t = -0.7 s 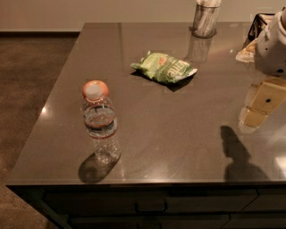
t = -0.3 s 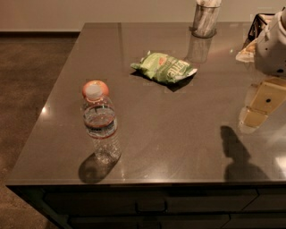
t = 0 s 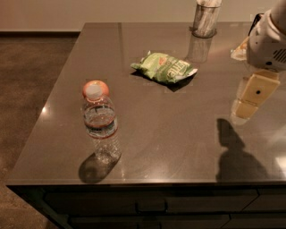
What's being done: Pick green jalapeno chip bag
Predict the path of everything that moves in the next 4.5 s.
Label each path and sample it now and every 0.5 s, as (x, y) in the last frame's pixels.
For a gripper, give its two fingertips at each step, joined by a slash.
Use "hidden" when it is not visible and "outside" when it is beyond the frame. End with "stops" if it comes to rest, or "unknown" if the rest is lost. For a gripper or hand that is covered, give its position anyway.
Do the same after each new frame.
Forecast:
green jalapeno chip bag: (164, 68) (164, 68) (164, 68) (164, 68) (164, 68) (164, 68) (164, 68) (166, 62) (170, 53) (172, 45)
robot gripper: (238, 122)/(232, 55) (213, 100)/(215, 47) (189, 87)/(195, 44) (168, 79)/(178, 45) (160, 79)/(171, 48) (161, 82)/(170, 54) (164, 79)/(168, 68) (168, 69)/(171, 62) (173, 57)/(176, 51) (177, 49)/(180, 43)

